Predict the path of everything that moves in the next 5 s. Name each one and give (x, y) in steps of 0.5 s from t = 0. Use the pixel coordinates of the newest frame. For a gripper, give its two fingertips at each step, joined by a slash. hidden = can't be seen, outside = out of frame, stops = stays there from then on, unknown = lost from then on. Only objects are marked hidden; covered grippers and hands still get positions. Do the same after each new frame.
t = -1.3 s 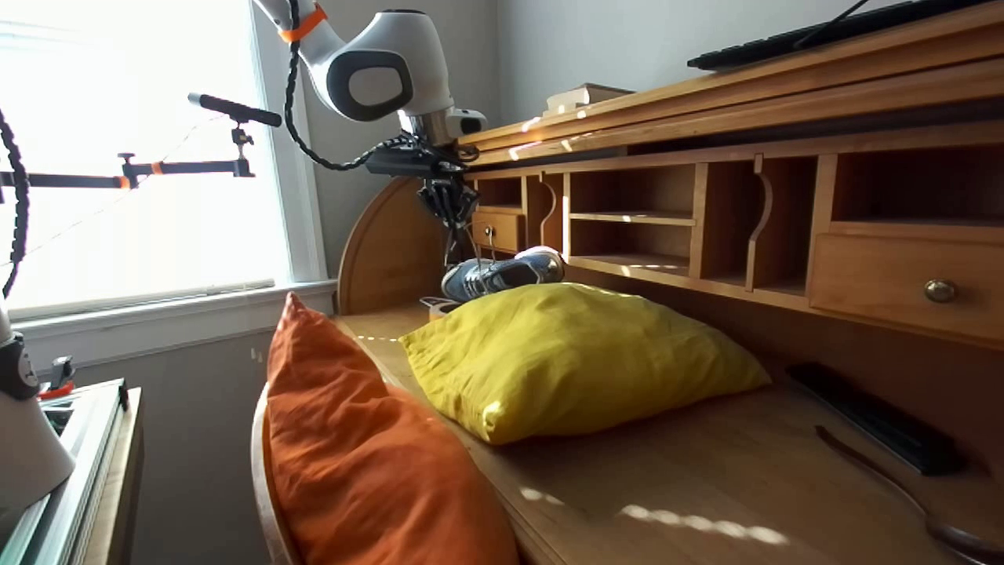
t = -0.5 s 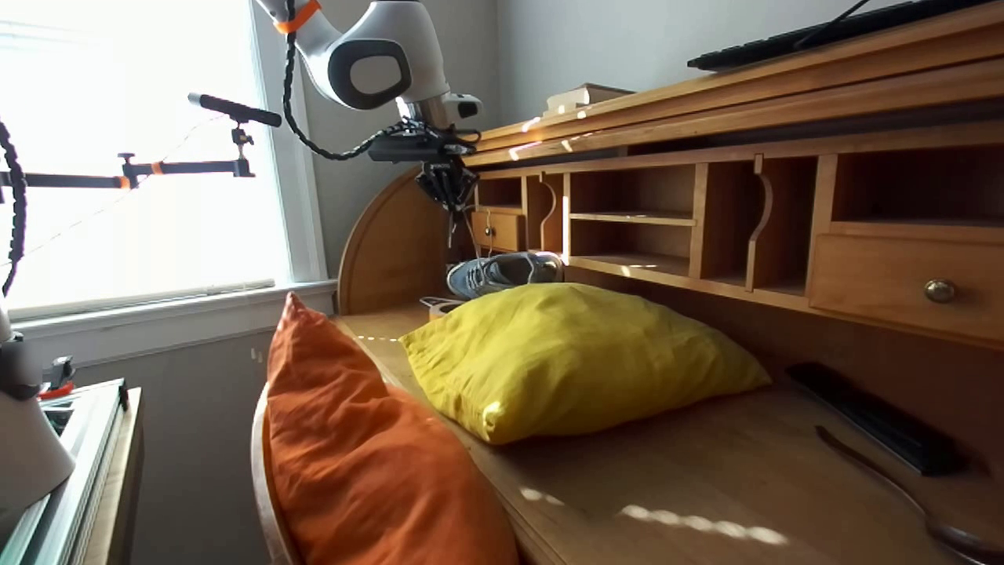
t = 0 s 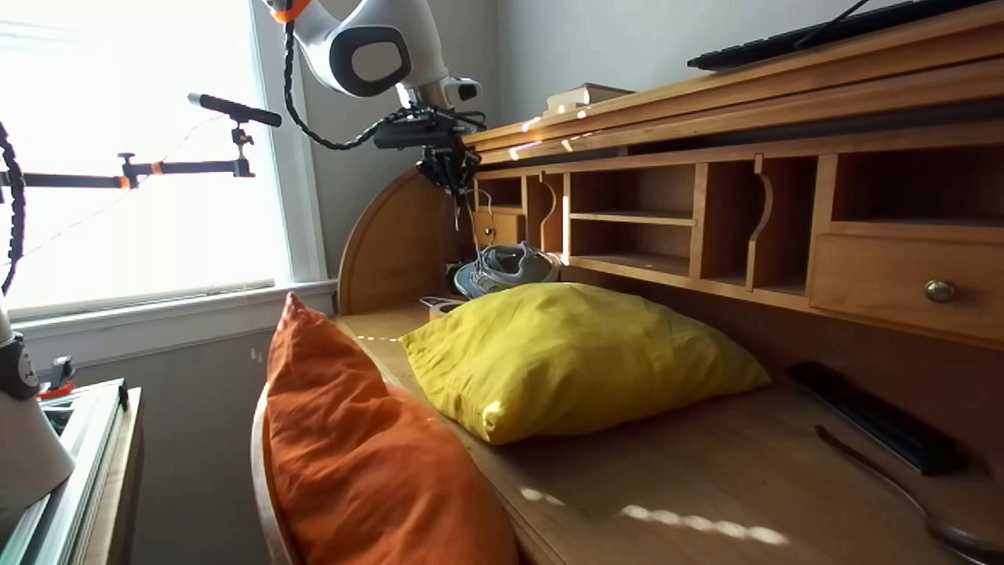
blue and silver sneaker: (505, 273) (497, 270) (488, 267) (478, 262) (458, 244) (463, 227) (436, 213) (438, 191) (418, 175) (426, 171) (444, 160)
gripper: (462, 204)/(461, 204) (467, 186)/(465, 186) (469, 176)/(468, 176) (464, 160)/(463, 160) (453, 136)/(452, 136) (444, 115)/(443, 115) (426, 94)/(424, 94) (416, 64)/(415, 64) (399, 36)/(398, 36) (418, 26)/(416, 26) (453, 8)/(451, 9)

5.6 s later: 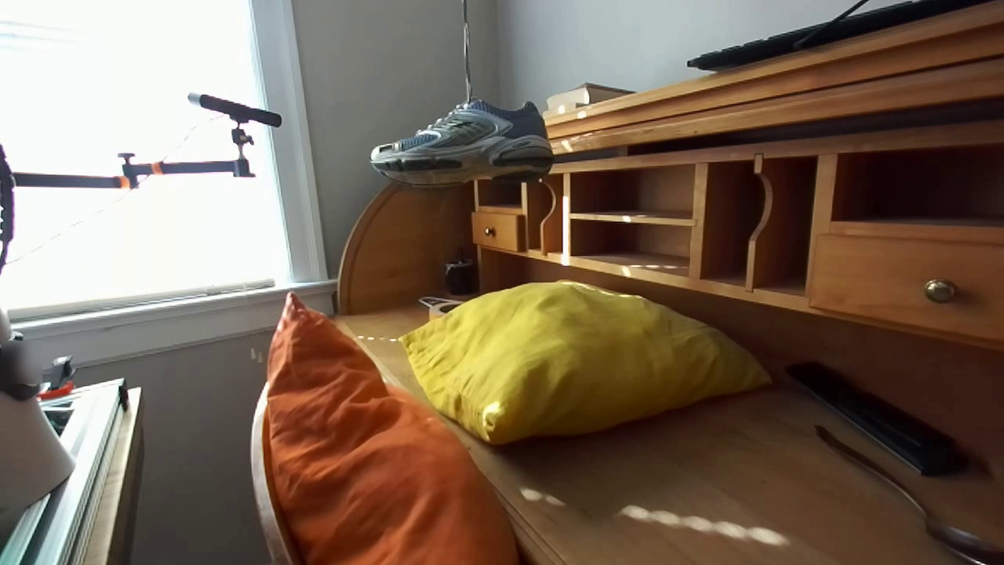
blue and silver sneaker: (466, 148) (479, 119) (486, 75) (500, 62) (521, 58) (534, 63) (539, 64) (532, 59) (554, 40) (583, 35) (596, 61)

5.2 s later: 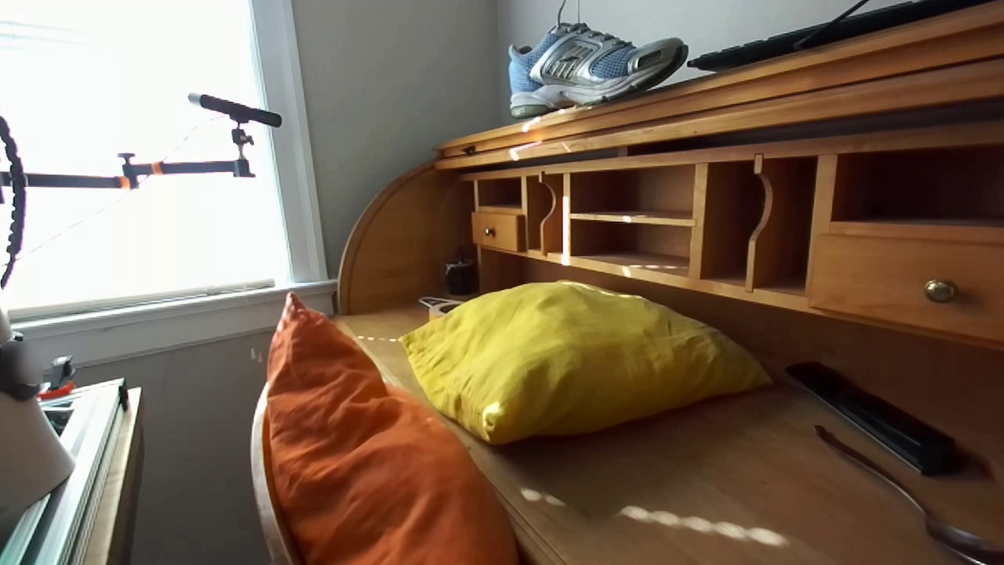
blue and silver sneaker: (591, 71) (580, 74) (569, 69) (581, 65) (586, 67) (591, 69) (594, 71) (597, 72) (608, 69) (630, 65) (629, 71)

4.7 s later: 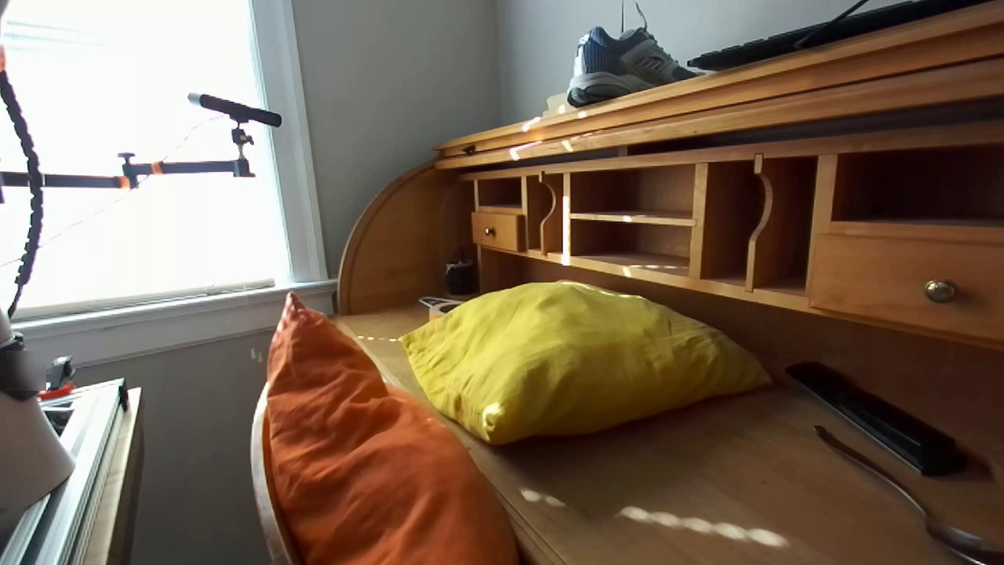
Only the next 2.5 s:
gripper: outside outside outside outside outside outside/(503, 16)

